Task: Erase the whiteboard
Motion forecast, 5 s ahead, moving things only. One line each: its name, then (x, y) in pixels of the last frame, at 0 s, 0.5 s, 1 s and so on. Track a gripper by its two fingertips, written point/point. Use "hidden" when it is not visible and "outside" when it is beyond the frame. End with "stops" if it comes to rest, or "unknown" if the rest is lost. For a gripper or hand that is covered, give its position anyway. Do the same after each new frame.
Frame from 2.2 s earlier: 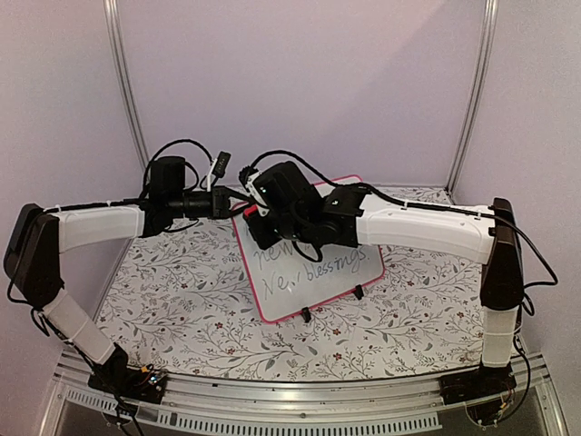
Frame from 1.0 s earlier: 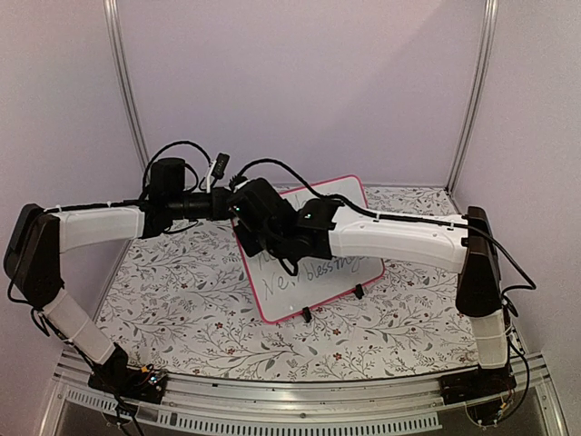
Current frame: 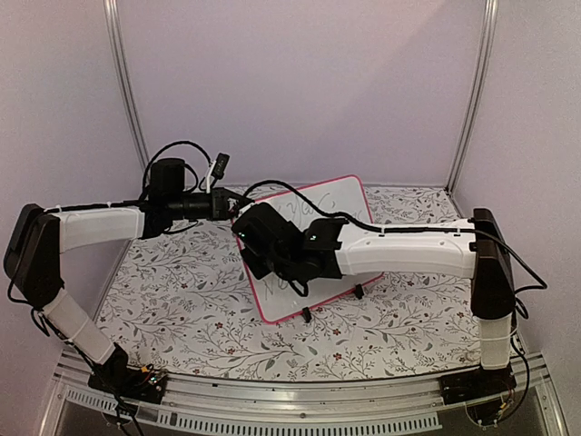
red and black eraser: (256, 257) (270, 222) (264, 220) (264, 223) (266, 224) (263, 226) (259, 233) (263, 242) (270, 245) (271, 235) (269, 226)
robot's right gripper: (255, 247)/(264, 242) (266, 214)/(275, 209) (260, 212)/(269, 207) (263, 213)/(272, 208) (263, 216)/(272, 212) (260, 218)/(268, 213) (252, 227)/(261, 222) (259, 233)/(267, 228) (269, 243)/(277, 238) (268, 212)/(277, 207) (266, 218)/(274, 213)

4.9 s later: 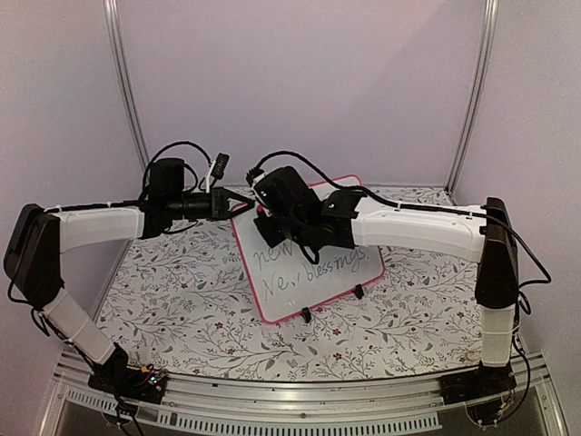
red and black eraser: (270, 226) (270, 229) (276, 241) (281, 244) (281, 218) (278, 216) (283, 230) (288, 223) (289, 204) (290, 212) (297, 228)
robot's right gripper: (266, 218)/(274, 212) (267, 223)/(275, 218) (273, 236)/(281, 231) (280, 241)/(288, 236) (279, 210)/(287, 205) (275, 210)/(283, 205) (281, 223)/(289, 218) (286, 235)/(294, 230) (286, 200)/(295, 196) (287, 207)/(295, 202) (292, 221)/(300, 217)

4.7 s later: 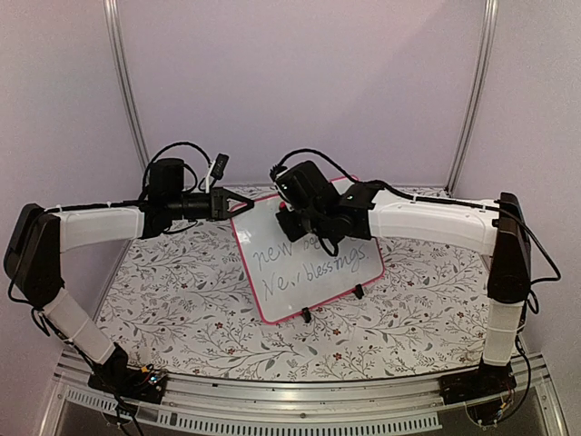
red and black eraser: (291, 222) (301, 234) (305, 243) (301, 221) (301, 221) (305, 227) (310, 231) (303, 219) (304, 215) (315, 224) (320, 231)
robot's right gripper: (289, 215)/(297, 211) (296, 228)/(304, 223) (301, 239)/(309, 235) (299, 216)/(308, 212) (292, 204)/(300, 200) (303, 222)/(311, 218) (309, 230)/(317, 226) (297, 206)/(306, 202) (299, 205)/(307, 201) (312, 217)/(320, 213) (317, 225)/(325, 221)

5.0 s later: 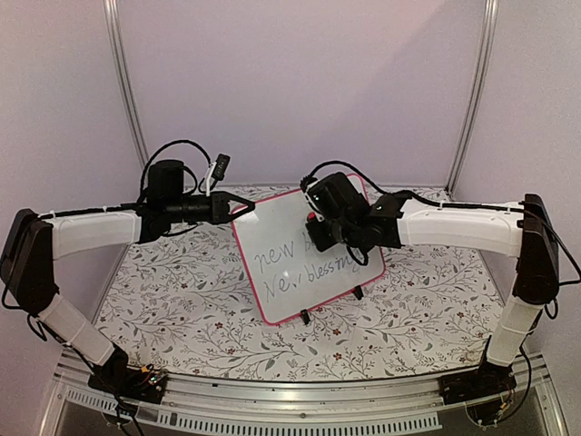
red and black eraser: (320, 232) (321, 215) (319, 206) (323, 223) (330, 228) (340, 213) (345, 203) (345, 201) (346, 202) (339, 204) (326, 207)
robot's left gripper: (253, 206)/(253, 206) (255, 205)/(255, 205) (254, 205)/(255, 205) (253, 206)/(253, 206) (253, 206)/(253, 206) (253, 203)/(255, 204) (252, 201)/(256, 202) (258, 170)/(268, 170) (270, 201)/(278, 200) (274, 204)/(276, 204) (275, 204)/(275, 204)
robot's right gripper: (317, 225)/(325, 221) (318, 208)/(326, 203) (315, 200)/(323, 196) (320, 216)/(328, 212) (326, 225)/(334, 220) (335, 201)/(344, 197) (337, 196)/(346, 192) (337, 194)/(345, 190) (340, 195)/(348, 191) (335, 204)/(343, 200) (323, 204)/(331, 199)

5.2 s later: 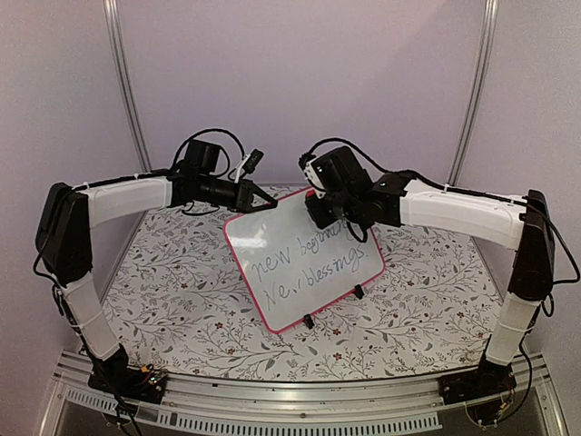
red and black eraser: (320, 209) (317, 215) (324, 225) (324, 218) (329, 204) (333, 201) (335, 210) (338, 224) (311, 243) (283, 262) (265, 270)
robot's right gripper: (316, 203)/(324, 199) (312, 210)/(319, 206) (320, 223)/(328, 219) (320, 213)/(328, 210) (326, 200)/(334, 198) (330, 198)/(337, 196) (326, 209)/(334, 207) (332, 223)/(339, 220) (349, 199)/(357, 196) (281, 257)/(289, 250) (261, 259)/(268, 252)

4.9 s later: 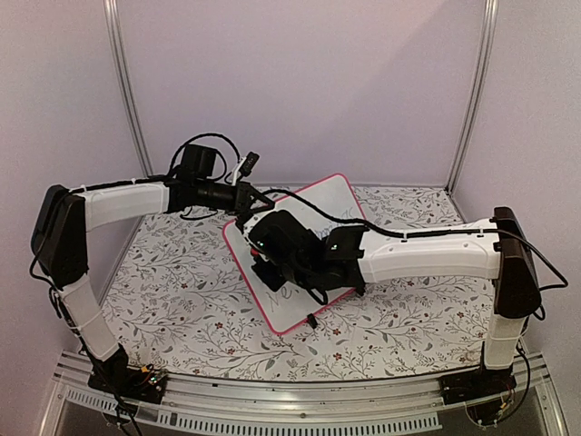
red and black eraser: (266, 269) (262, 280) (261, 283) (260, 285) (260, 287) (262, 293) (266, 296) (271, 299) (276, 303) (281, 299) (279, 281)
robot's right gripper: (262, 258)/(269, 251) (256, 269)/(263, 261) (256, 272)/(263, 265) (257, 274)/(263, 267) (258, 275)/(264, 268) (261, 281)/(267, 274) (264, 284)/(270, 277) (268, 288)/(274, 281) (272, 292)/(278, 285) (279, 291)/(285, 284) (274, 257)/(282, 250)

